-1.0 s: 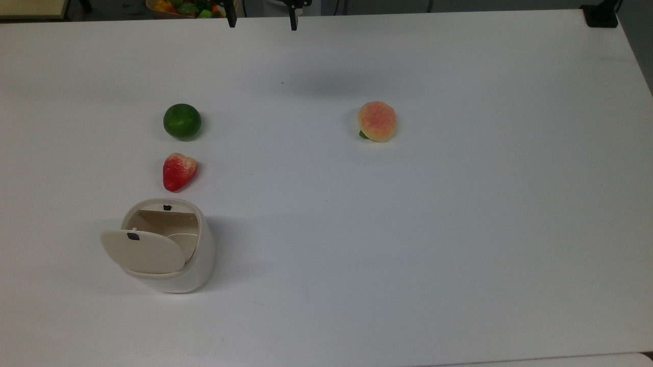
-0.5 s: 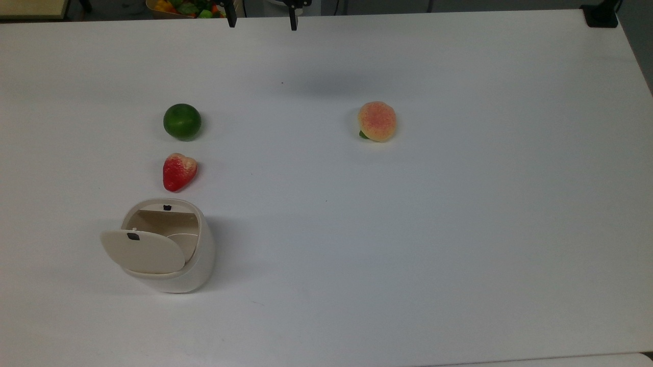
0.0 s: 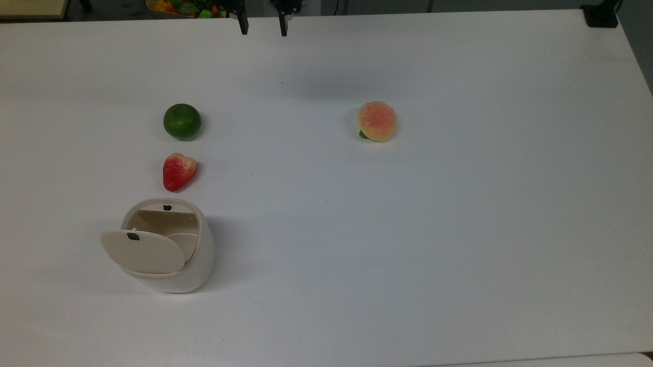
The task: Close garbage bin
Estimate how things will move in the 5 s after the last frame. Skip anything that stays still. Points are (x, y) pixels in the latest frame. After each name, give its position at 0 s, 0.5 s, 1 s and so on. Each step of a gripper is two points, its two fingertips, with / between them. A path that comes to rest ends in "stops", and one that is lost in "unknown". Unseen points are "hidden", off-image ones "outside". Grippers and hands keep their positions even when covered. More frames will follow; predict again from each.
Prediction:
white garbage bin lid: (144, 252) (144, 252) (144, 252) (144, 252) (144, 252) (144, 252) (144, 252) (145, 250) (147, 244) (151, 238) (155, 236)
gripper: (247, 32)/(282, 34) (267, 48)/(268, 48) (230, 87)/(230, 87) (183, 135)/(183, 135) (131, 179)/(131, 179) (96, 214)/(97, 214) (103, 229)/(104, 229) (112, 236)/(112, 236) (118, 235)/(118, 235) (135, 221)/(135, 222) (144, 217)/(145, 217)

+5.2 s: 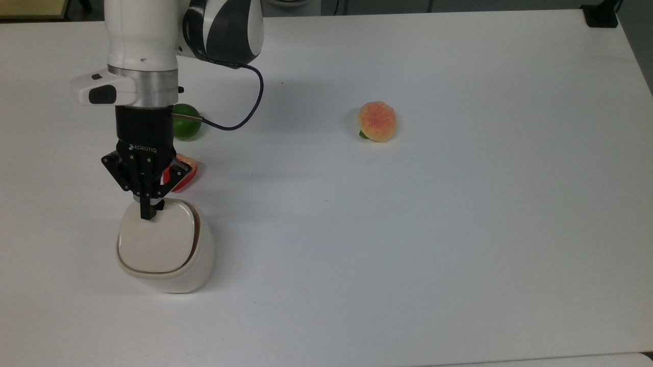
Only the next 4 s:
gripper: (147, 217)/(148, 217) (157, 217)/(158, 217) (159, 217)/(159, 217) (159, 217)/(159, 217) (157, 215)/(157, 215) (154, 175)/(155, 175) (175, 95)/(204, 102) (219, 16)/(276, 22) (246, 13)/(303, 16)

